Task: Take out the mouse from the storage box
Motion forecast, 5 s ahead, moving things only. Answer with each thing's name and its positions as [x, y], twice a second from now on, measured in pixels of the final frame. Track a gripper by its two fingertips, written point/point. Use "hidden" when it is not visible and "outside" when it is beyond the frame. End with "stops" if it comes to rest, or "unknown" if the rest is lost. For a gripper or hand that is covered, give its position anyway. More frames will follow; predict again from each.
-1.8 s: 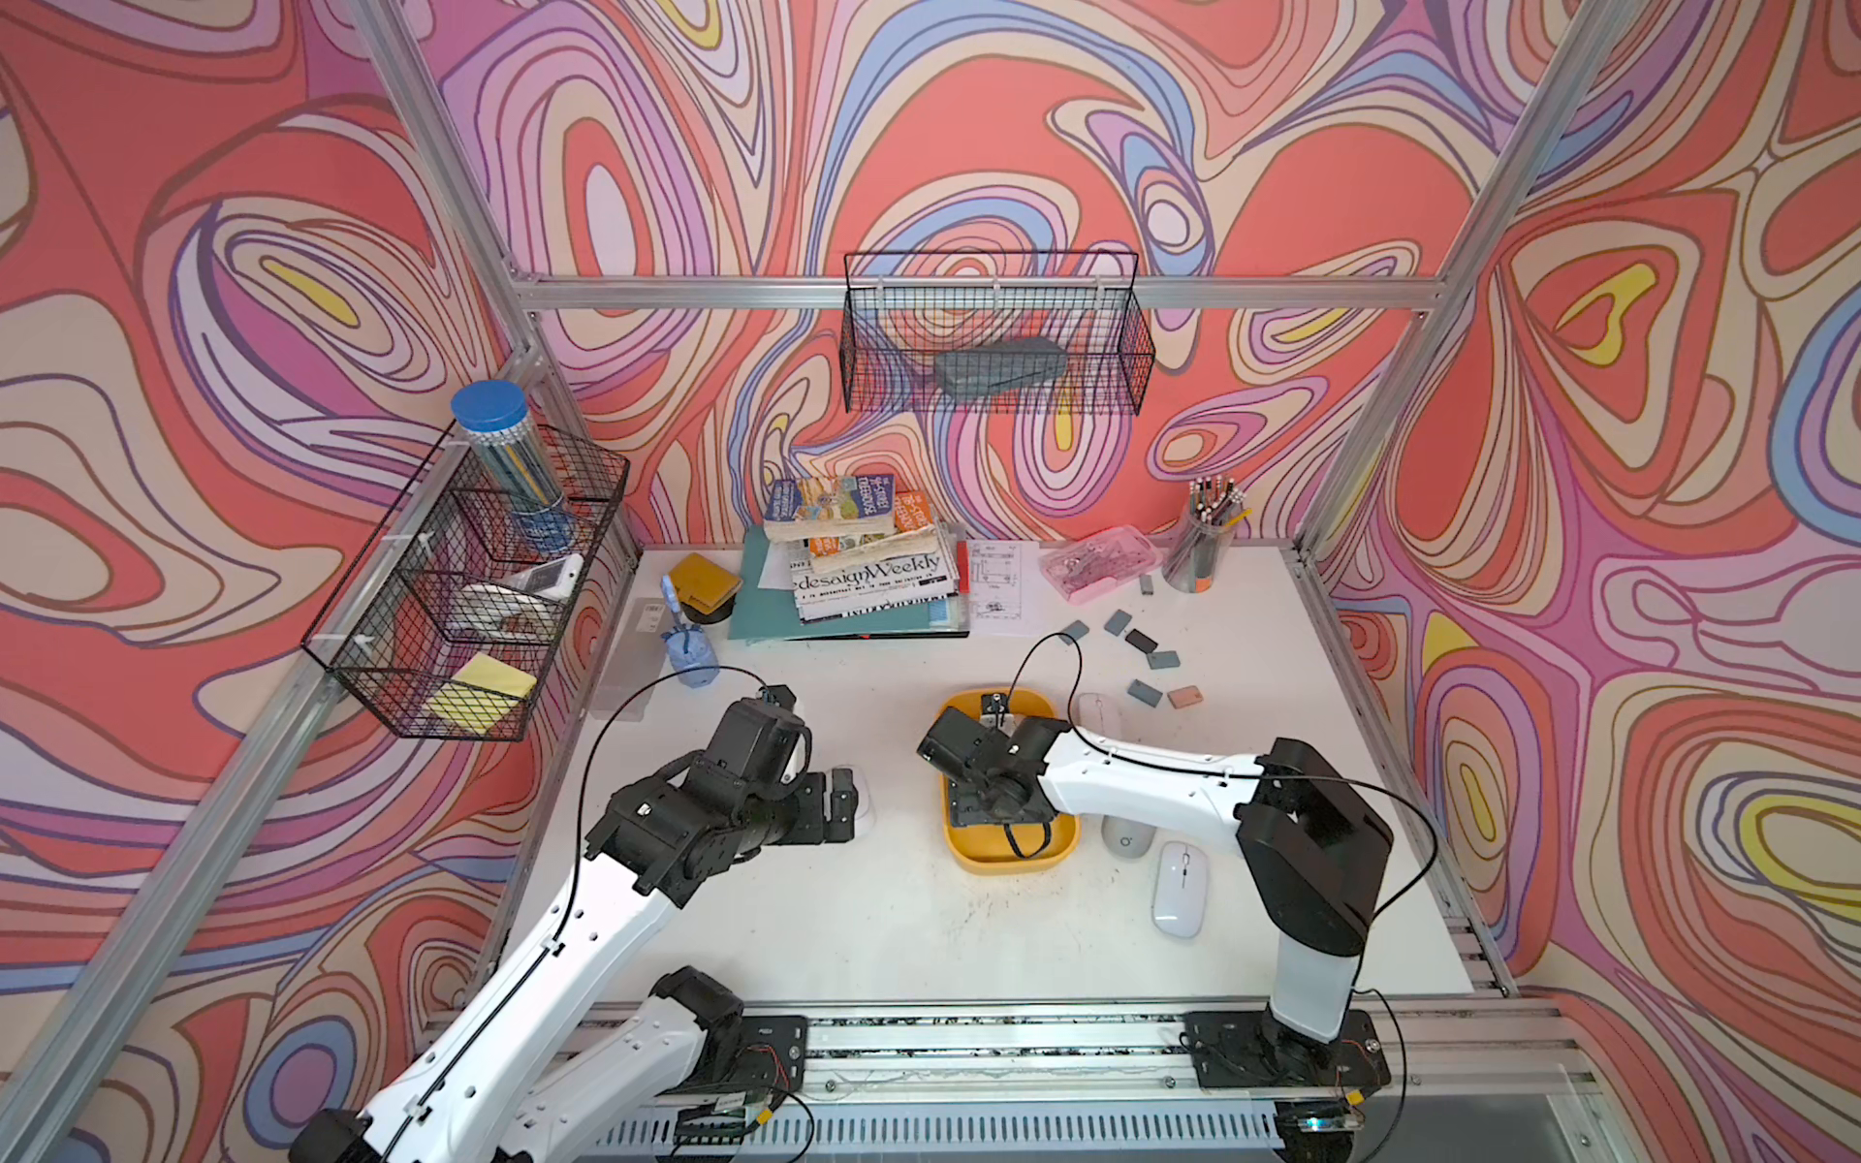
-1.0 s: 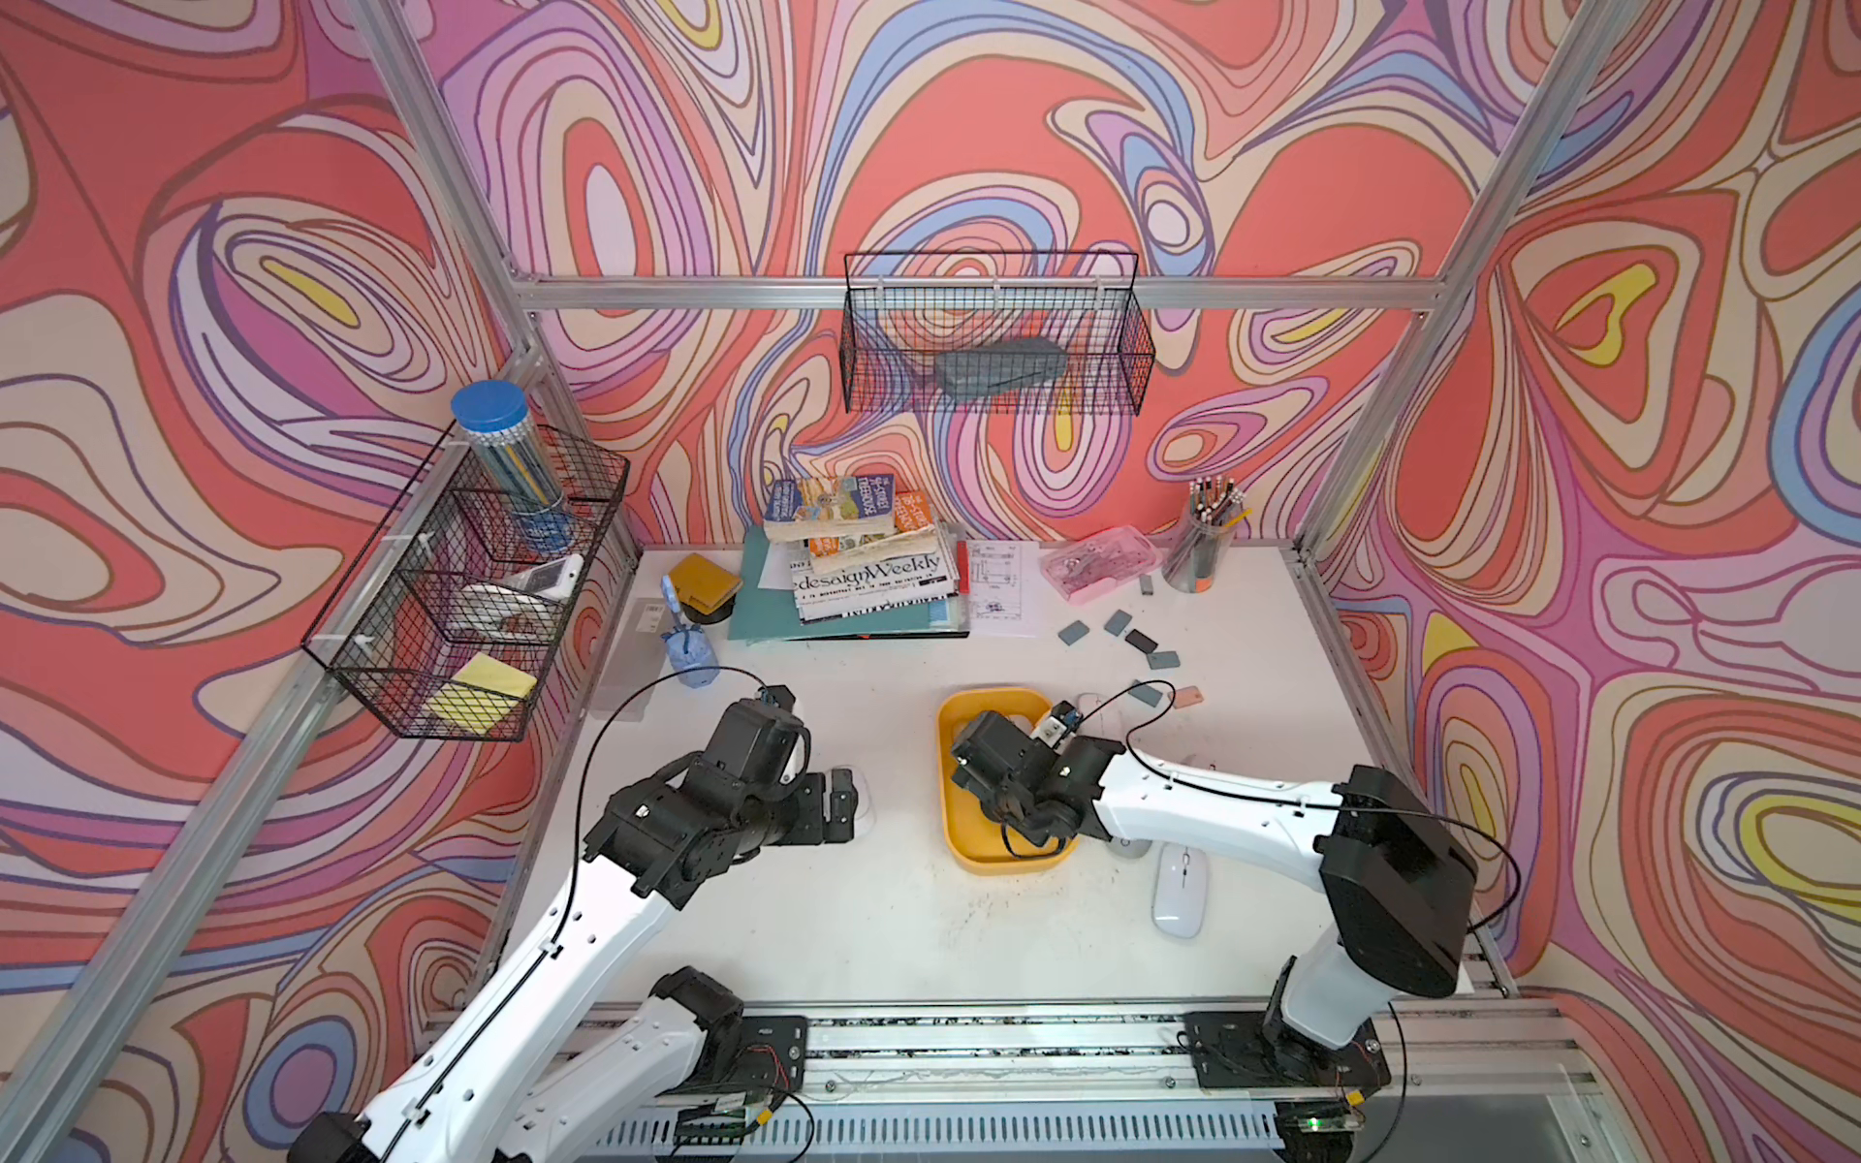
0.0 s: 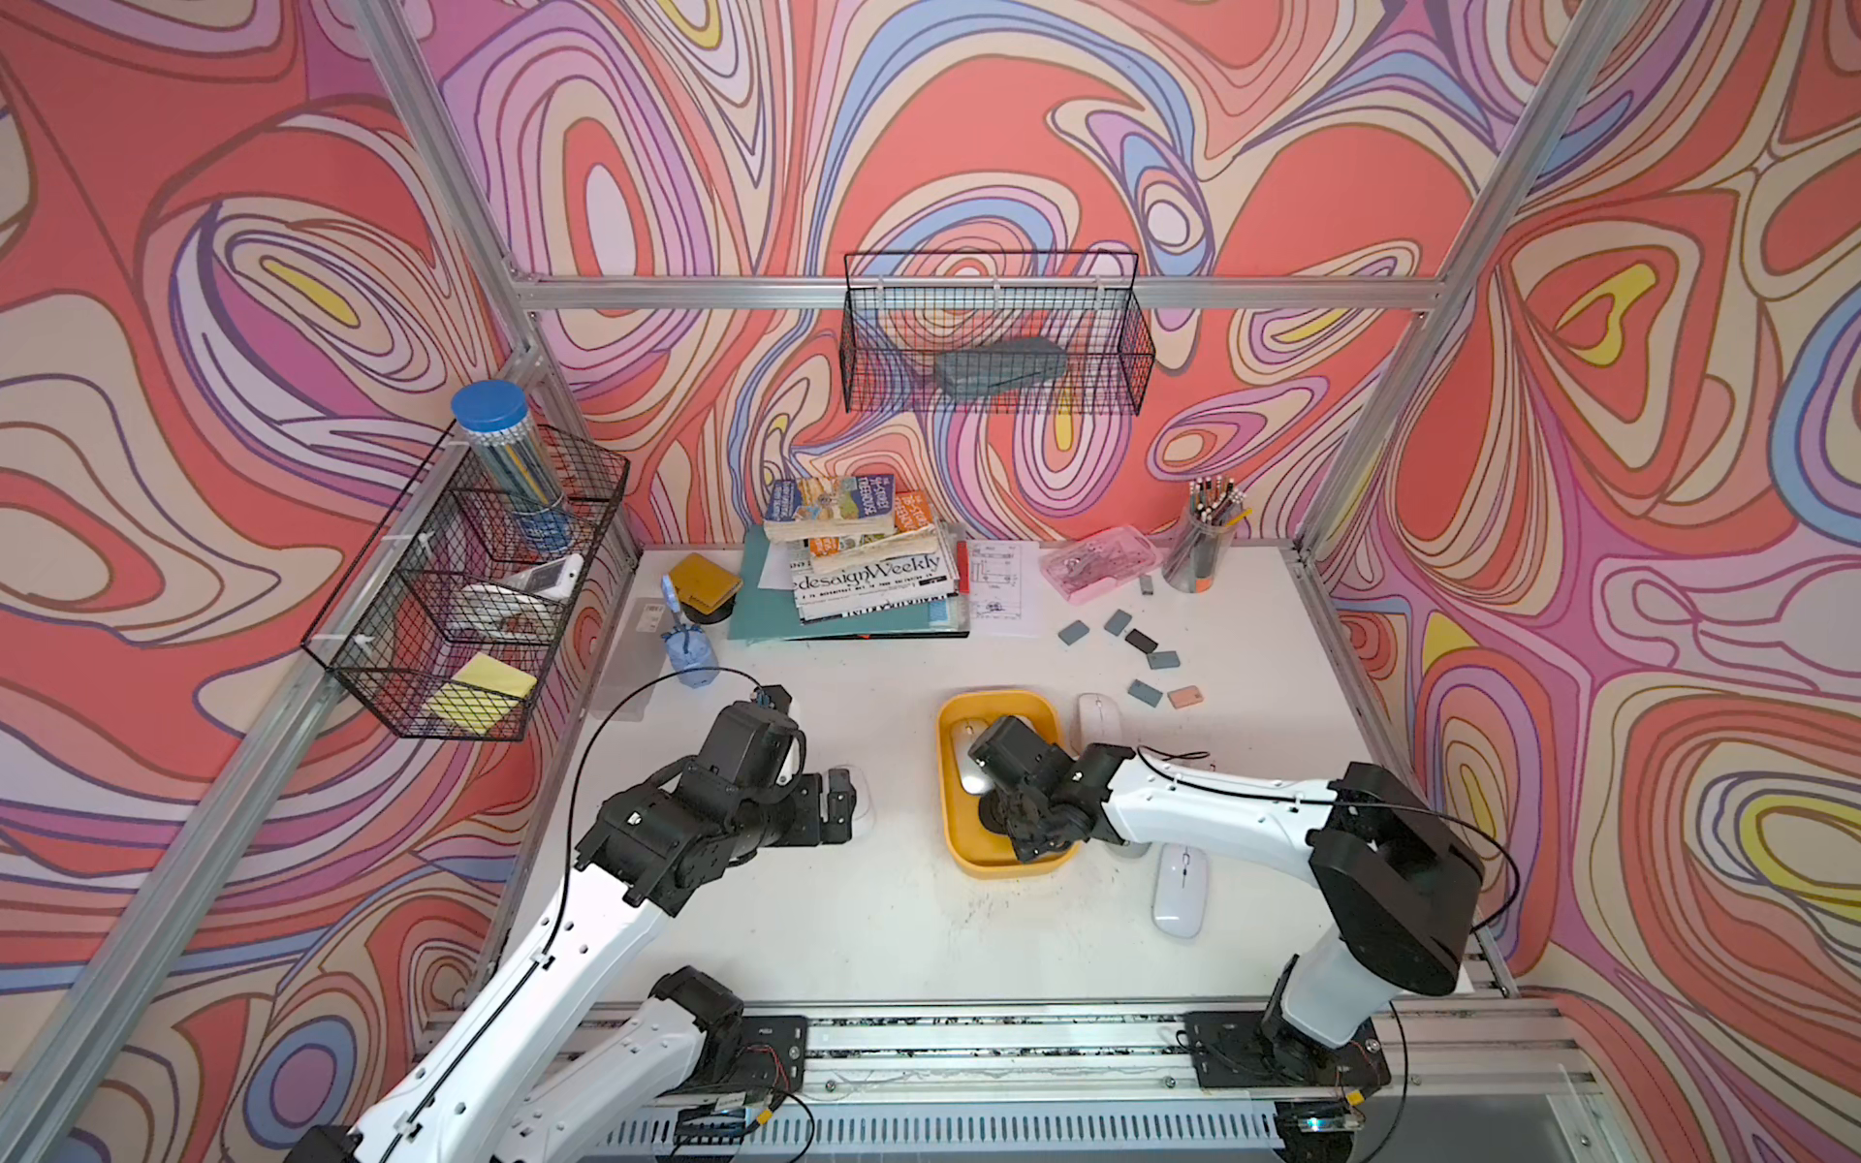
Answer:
black mouse: [1000, 808] [1000, 808] [994, 804] [986, 797] [988, 792] [991, 796] [998, 786] [1040, 822] [1111, 894] [1107, 908] [1105, 919]
right gripper: [980, 805]/[1024, 832] [980, 805]/[1024, 829] [972, 800]/[1017, 826] [964, 793]/[1010, 818] [967, 791]/[1014, 806] [968, 793]/[1017, 802] [975, 785]/[1024, 792] [1017, 821]/[1068, 828] [1087, 890]/[1140, 899] [1072, 888]/[1147, 904] [1039, 867]/[1124, 880]

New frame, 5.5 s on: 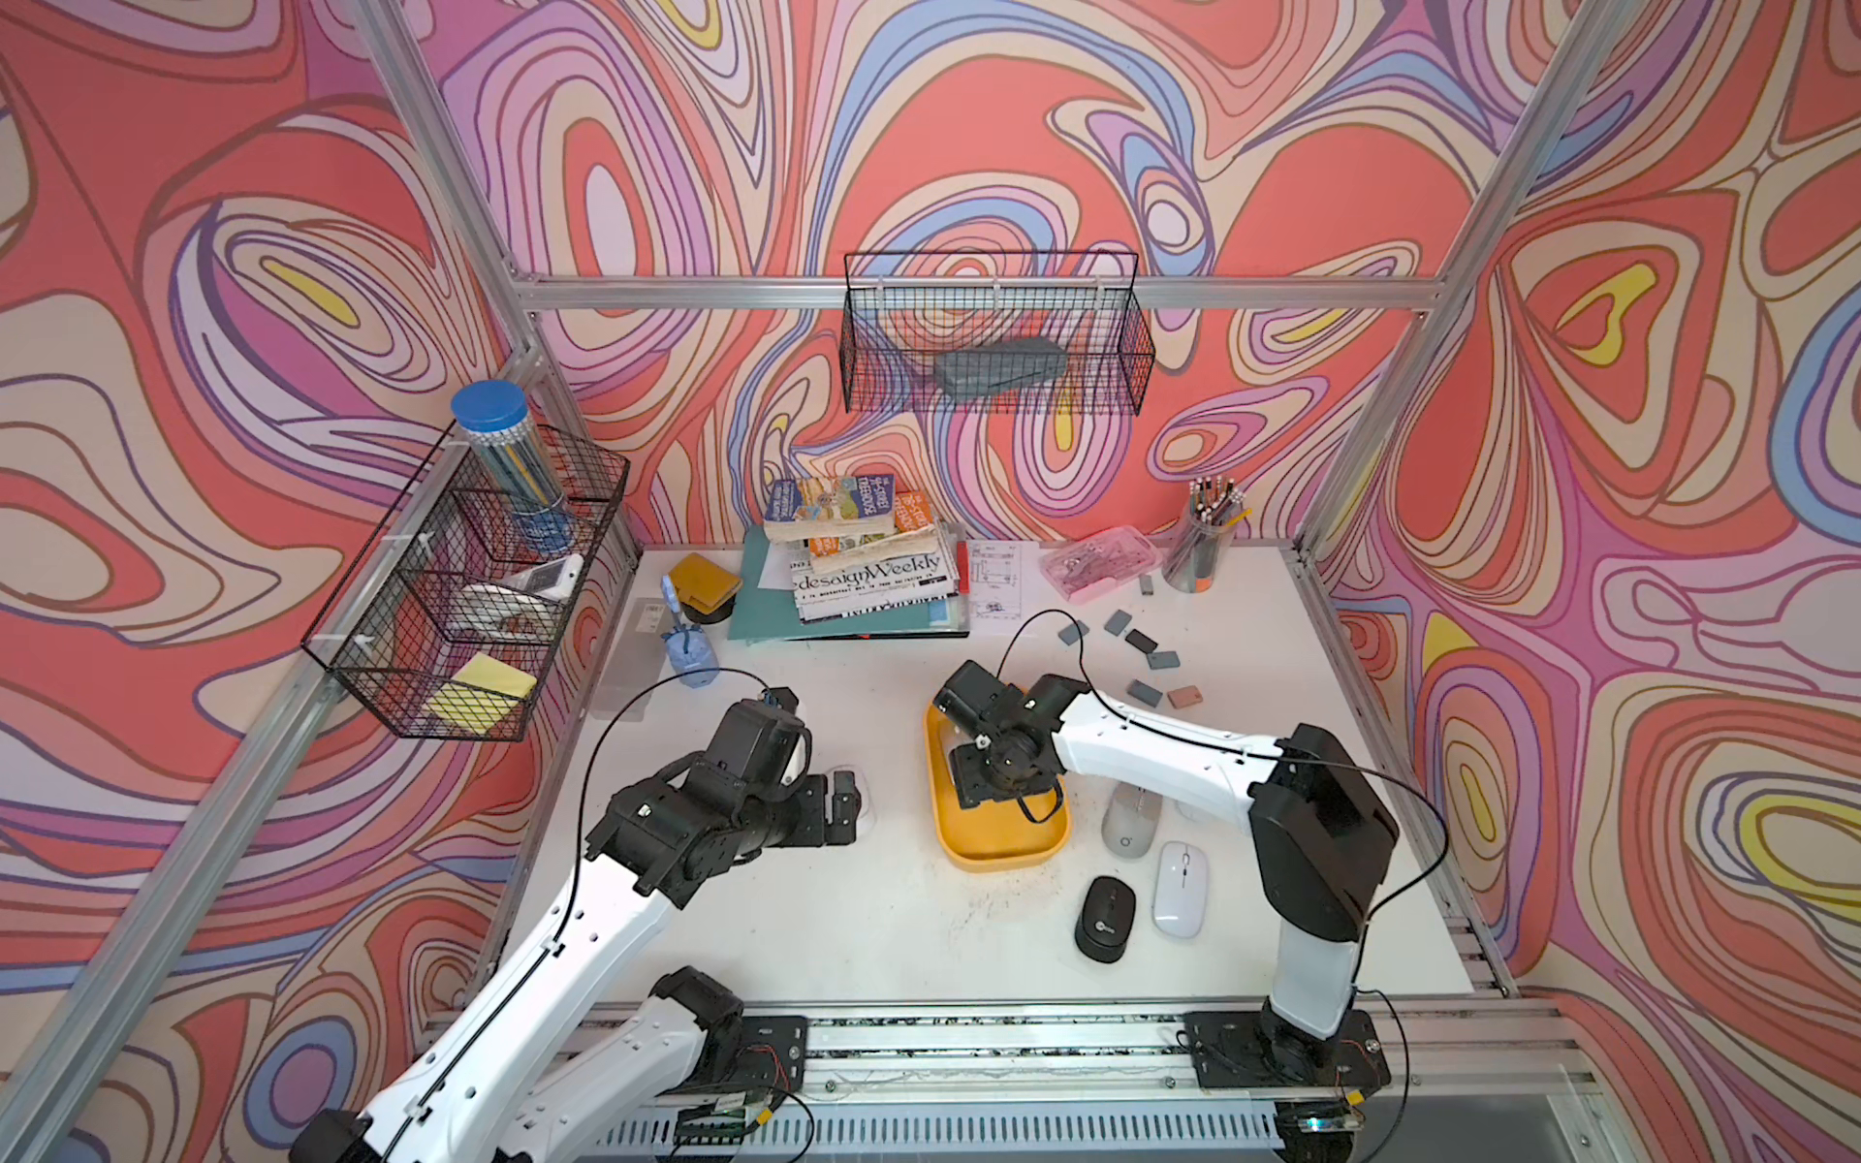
silver mouse: [963, 756] hidden [963, 756] [965, 756] hidden hidden hidden [860, 723] stops
right gripper: [963, 797]/[1029, 785] [948, 785]/[1009, 770] [939, 773]/[995, 762] [942, 770]/[992, 759] [940, 763]/[989, 752] [933, 750]/[983, 739] [897, 739]/[945, 728] [840, 737]/[887, 725] [840, 745]/[889, 730] [848, 753]/[908, 736] [903, 769]/[956, 753]

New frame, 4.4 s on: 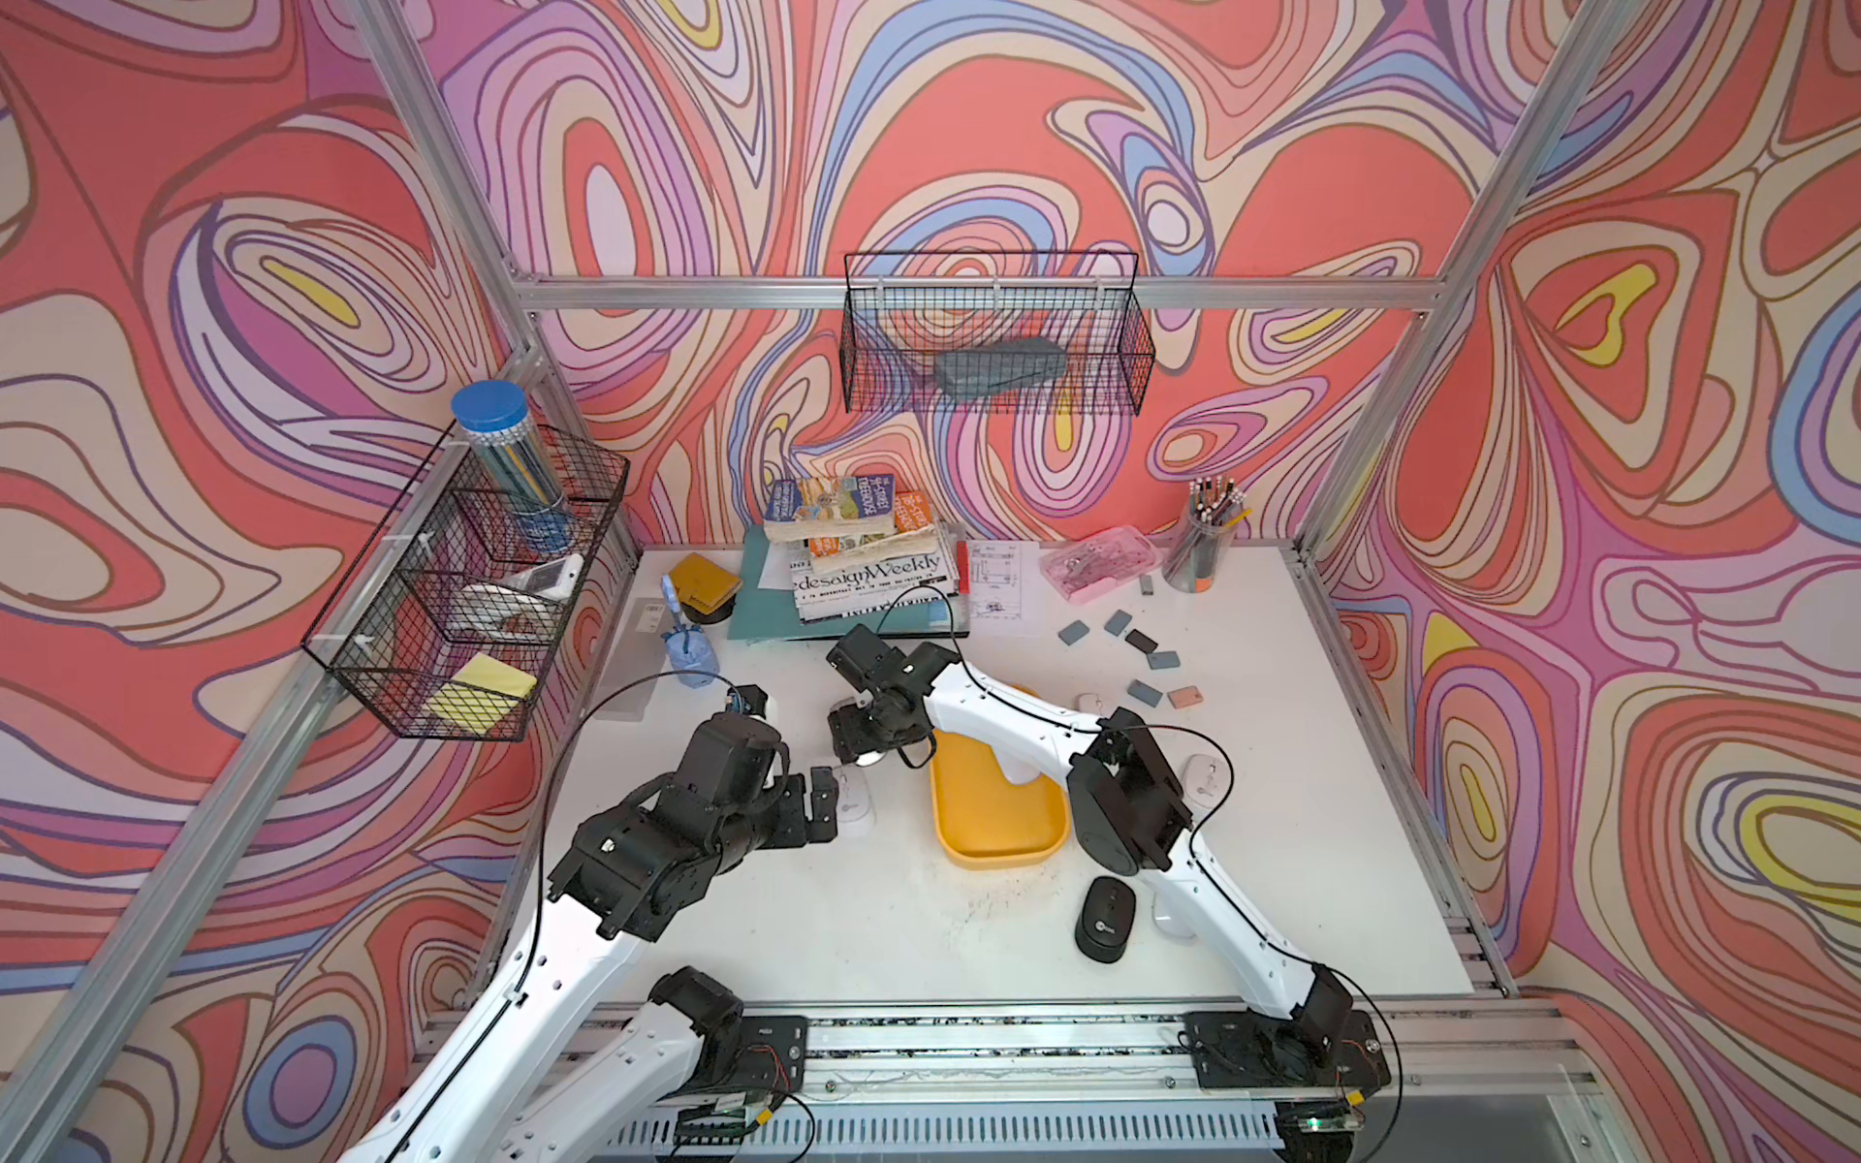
yellow storage box: [997, 776] [1011, 778] [1029, 779] stops
white mouse: [1012, 750] [1023, 750] [1032, 750] [1044, 753] [1050, 753] [1050, 753] [1050, 753] [1050, 753] [1043, 755] [1036, 756] [972, 779]
right gripper: [837, 750]/[898, 733] [892, 766]/[947, 750] [945, 783]/[994, 767] [913, 762]/[980, 747] [928, 773]/[995, 759] [960, 773]/[1027, 765] [1025, 743]/[1089, 738] [1019, 753]/[1083, 747] [1013, 756]/[1070, 750] [1010, 761]/[1062, 755] [946, 787]/[999, 779]

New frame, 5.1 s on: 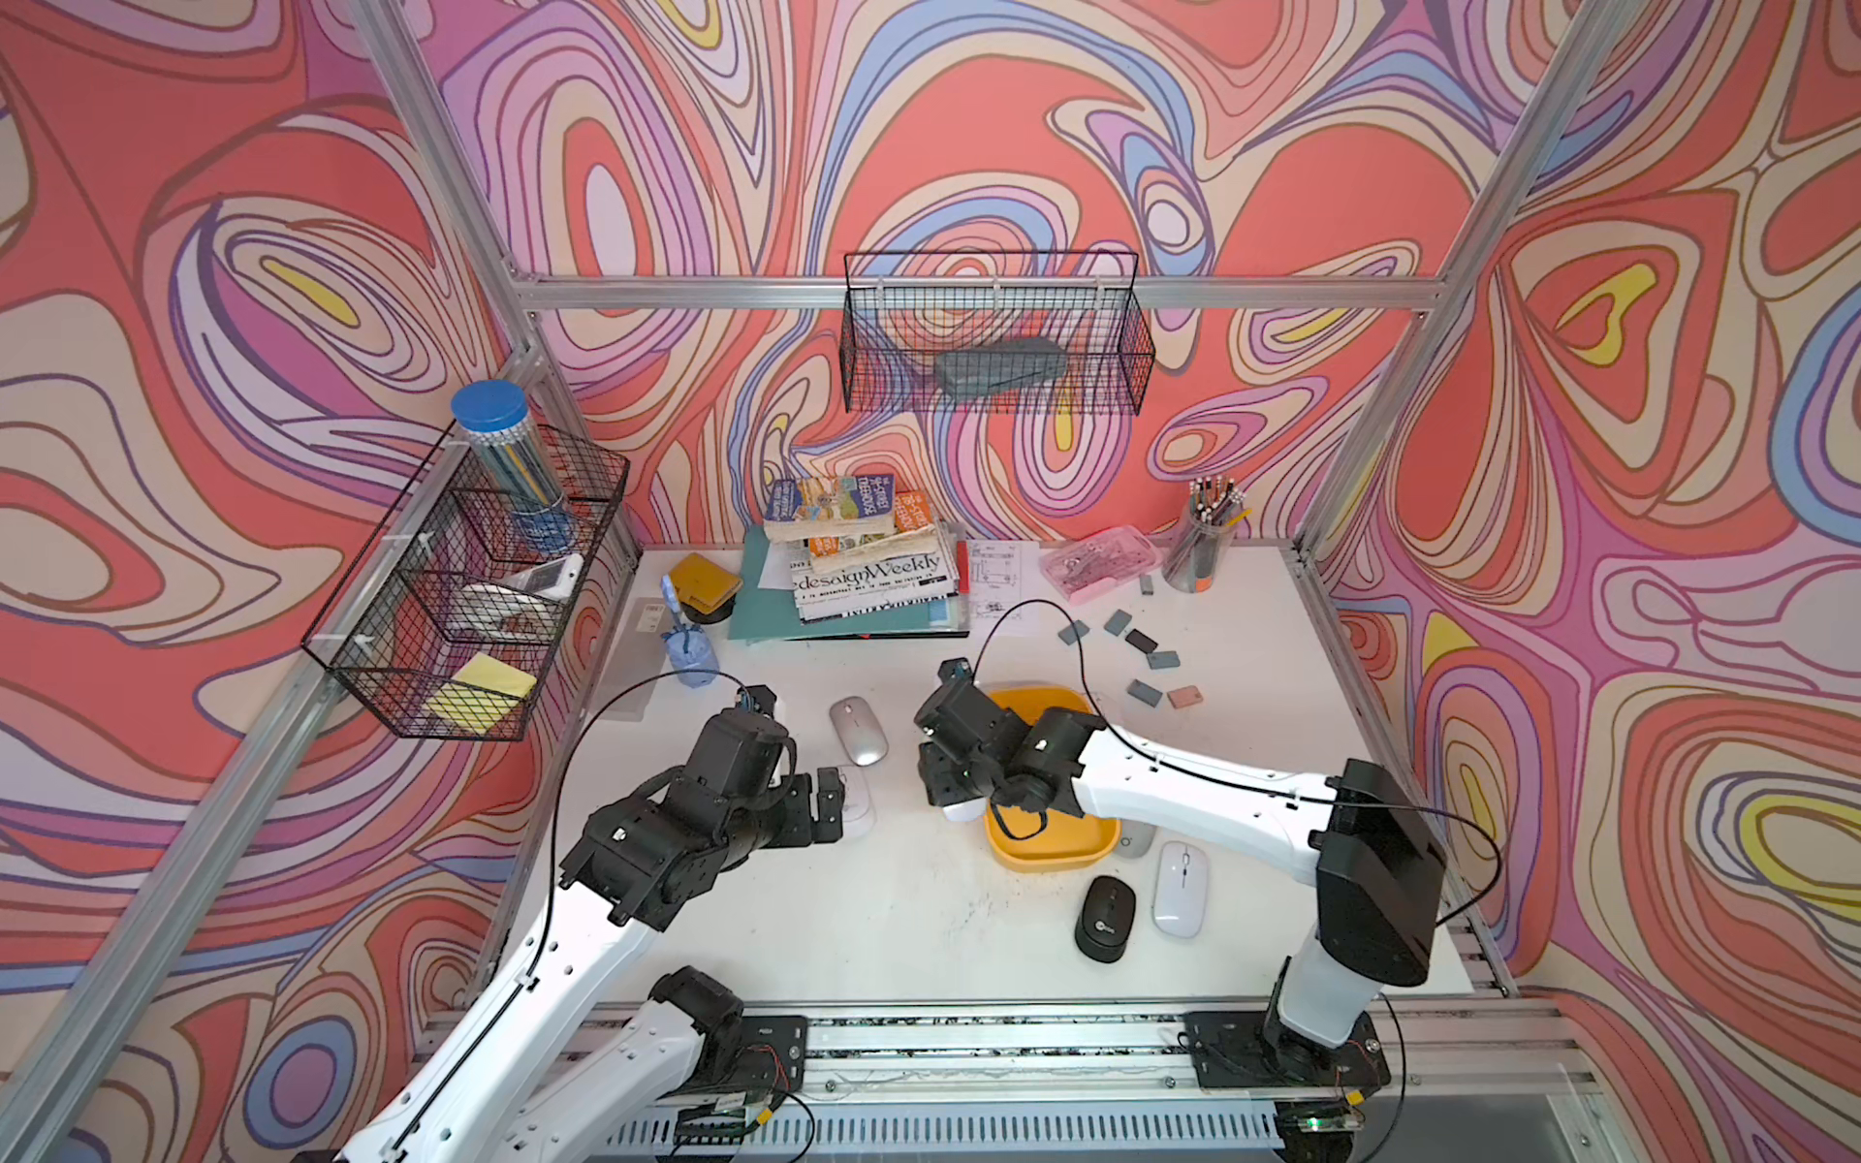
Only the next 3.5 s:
white mouse: [957, 785] [925, 843] stops
left gripper: [829, 834]/[829, 770] [829, 834]/[829, 770] [829, 834]/[829, 770] [823, 800]/[817, 736] [805, 698]/[698, 704] [780, 727]/[682, 738] [785, 707]/[692, 715] [785, 707]/[692, 715]
right gripper: [930, 794]/[983, 785] [896, 861]/[951, 849] [887, 864]/[960, 849] [954, 701]/[1035, 695] [1140, 651]/[1250, 663] [1154, 693]/[1262, 692] [1151, 698]/[1249, 699] [1169, 672]/[1268, 683]

